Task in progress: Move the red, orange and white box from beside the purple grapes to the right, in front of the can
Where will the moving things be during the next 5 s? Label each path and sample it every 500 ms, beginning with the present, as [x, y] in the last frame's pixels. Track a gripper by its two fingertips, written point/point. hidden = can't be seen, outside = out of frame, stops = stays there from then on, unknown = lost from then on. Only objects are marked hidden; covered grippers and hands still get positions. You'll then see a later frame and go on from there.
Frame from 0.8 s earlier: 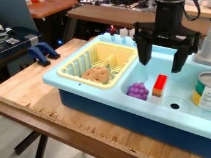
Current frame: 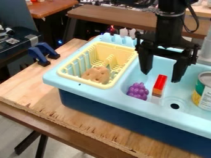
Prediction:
red, orange and white box: [159, 94] [158, 94] [156, 94] [166, 80] [196, 80] [201, 97] [207, 113] [206, 113] [209, 114] stops
black robot gripper: [146, 74]/[174, 82] [145, 84]/[170, 91] [147, 89]/[164, 94] [157, 74]/[172, 78] [186, 74]/[203, 77] [192, 92]/[207, 96] [198, 110]/[210, 114] [194, 113]/[210, 120] [194, 106]/[210, 114] [196, 90]/[210, 99] [199, 80]/[210, 88]

